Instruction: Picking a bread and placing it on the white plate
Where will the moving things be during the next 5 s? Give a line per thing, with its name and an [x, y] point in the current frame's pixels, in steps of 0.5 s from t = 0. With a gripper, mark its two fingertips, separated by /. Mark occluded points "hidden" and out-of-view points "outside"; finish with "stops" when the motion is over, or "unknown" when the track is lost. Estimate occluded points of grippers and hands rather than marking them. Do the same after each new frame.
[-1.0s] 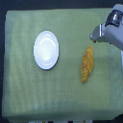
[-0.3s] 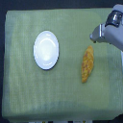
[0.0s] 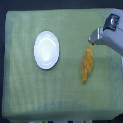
golden bread loaf: [88, 64] [88, 64] [88, 64] [88, 64] [88, 64] [88, 64] [88, 64] [88, 64] [88, 62] [84, 57] [72, 46]
grey robot gripper: [93, 45]/[108, 46] [88, 47]/[102, 48] [84, 51]/[97, 52] [83, 54]/[95, 54] [83, 55]/[95, 56] [83, 57]/[95, 58] [84, 58]/[95, 59] [85, 58]/[93, 59] [86, 57]/[91, 57] [82, 51]/[88, 52] [70, 38]/[76, 39]

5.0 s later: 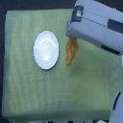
golden bread loaf: [72, 46] [56, 40] [48, 45] [47, 47] [47, 48] [48, 55] [48, 57] stops
grey robot gripper: [70, 38]/[76, 39] [53, 32]/[59, 33] [46, 38]/[52, 38] [45, 40]/[51, 41] [44, 41]/[52, 42] [42, 47]/[54, 47] [41, 46]/[55, 47] [42, 41]/[57, 42] [49, 35]/[65, 37] [63, 35]/[79, 37] [77, 38]/[94, 40]

